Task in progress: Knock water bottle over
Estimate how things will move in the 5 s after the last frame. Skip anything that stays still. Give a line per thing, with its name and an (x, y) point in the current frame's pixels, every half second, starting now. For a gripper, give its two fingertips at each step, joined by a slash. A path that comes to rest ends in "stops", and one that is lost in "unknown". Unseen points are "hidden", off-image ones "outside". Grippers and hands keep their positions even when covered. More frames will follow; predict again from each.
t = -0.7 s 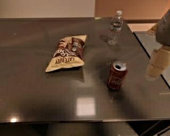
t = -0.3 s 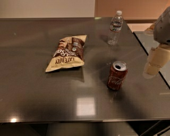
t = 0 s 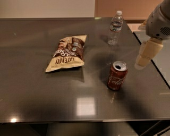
clear plastic water bottle: (116, 29) (116, 29) (116, 29) (116, 29) (116, 29) (116, 29) (116, 29) (115, 29) (116, 28) (118, 26) (120, 25)
robot gripper: (138, 68)/(139, 28) (130, 54)/(136, 22) (125, 45)/(132, 20) (122, 39)/(129, 21) (117, 34)/(124, 20) (112, 32)/(118, 19) (107, 32)/(114, 19) (108, 29)/(112, 23) (111, 27)/(113, 23) (112, 26)/(115, 21) (114, 26)/(116, 21)

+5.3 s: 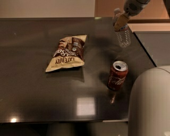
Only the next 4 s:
clear plastic water bottle: (121, 29) (123, 33) (123, 37) (121, 41) (120, 46) (119, 49) (118, 50) (117, 52) (118, 57)
robot gripper: (116, 29)/(116, 24) (117, 35)/(117, 28) (117, 38)/(117, 32) (115, 43)/(116, 37) (114, 48)/(115, 41) (113, 53)/(114, 45) (112, 56)/(113, 48) (112, 60)/(107, 39) (114, 61)/(108, 37)

